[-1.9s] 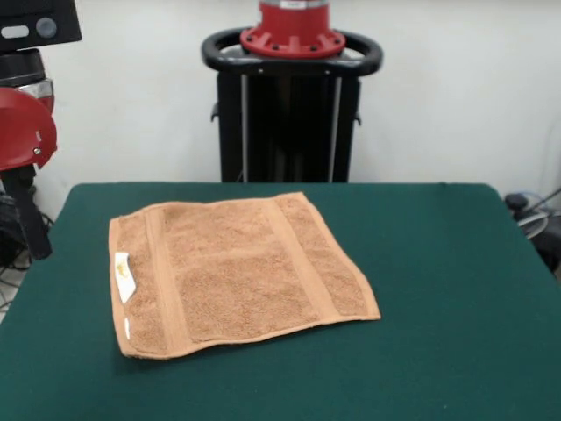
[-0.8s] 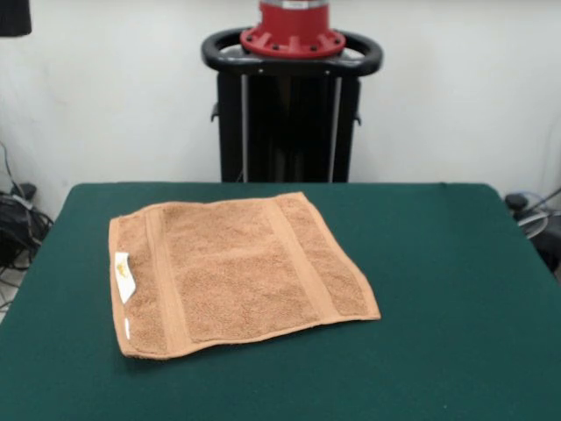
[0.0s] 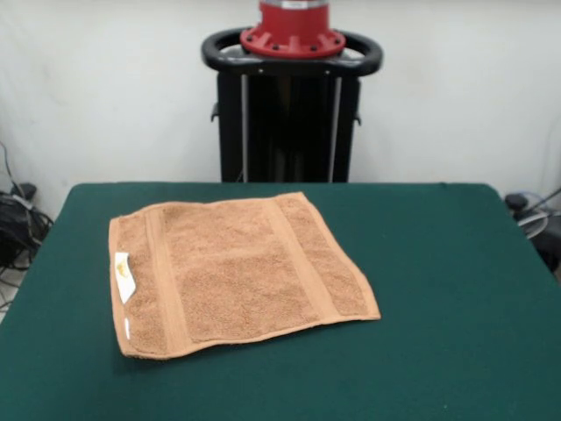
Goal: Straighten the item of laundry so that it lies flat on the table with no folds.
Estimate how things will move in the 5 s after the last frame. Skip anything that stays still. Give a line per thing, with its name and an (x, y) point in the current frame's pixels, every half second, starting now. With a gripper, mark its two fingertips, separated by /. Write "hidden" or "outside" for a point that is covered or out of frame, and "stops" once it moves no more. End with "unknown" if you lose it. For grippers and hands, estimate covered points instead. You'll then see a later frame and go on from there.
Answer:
gripper: outside outside outside (0, 158)/(0, 158) (11, 179)/(11, 179) (11, 180)/(11, 180) (1, 190)/(1, 190) outside (20, 205)/(20, 205) (48, 211)/(48, 211) (77, 224)/(77, 224)

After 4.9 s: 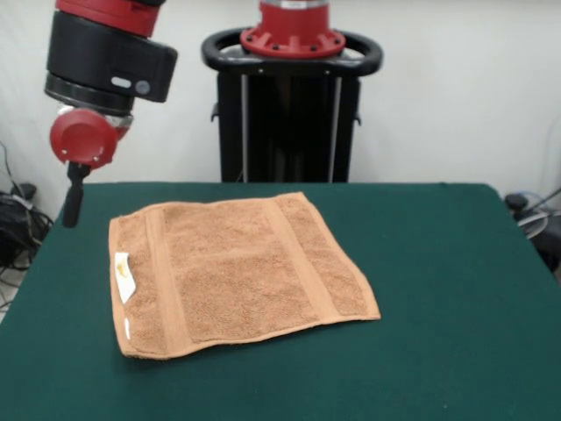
gripper: (69, 221)/(69, 221) (149, 231)/(149, 231) (179, 199)/(179, 199) (20, 198)/(20, 198) outside outside (8, 259)/(8, 259) (14, 274)/(14, 274) (9, 274)/(9, 274) outside outside

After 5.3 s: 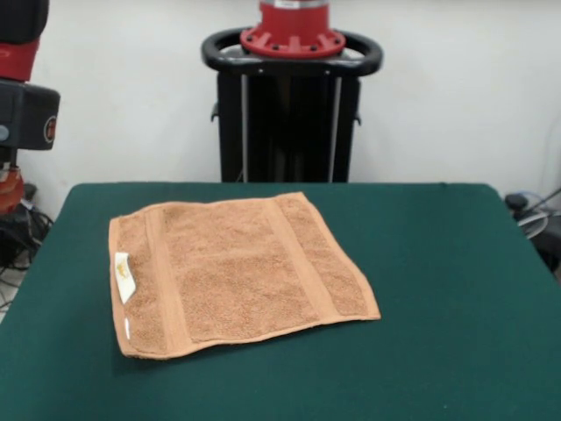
gripper: outside (14, 290)/(14, 290) (56, 284)/(56, 284) (35, 278)/(35, 278) (29, 277)/(29, 277) (44, 270)/(44, 270) (43, 239)/(43, 239) (40, 198)/(40, 198) (41, 177)/(41, 177) (54, 176)/(54, 176) (83, 175)/(83, 175)

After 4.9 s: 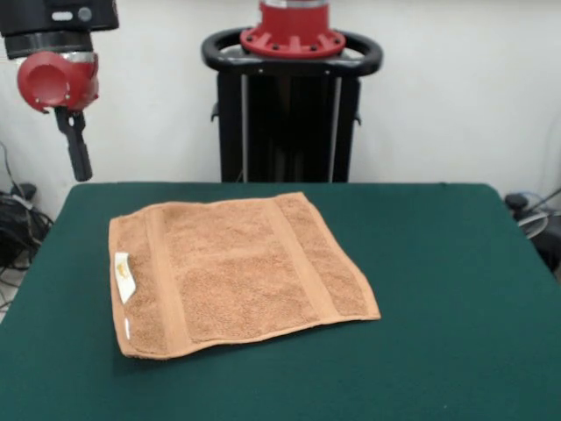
gripper: (84, 176)/(84, 176) outside outside outside outside outside outside outside outside outside outside

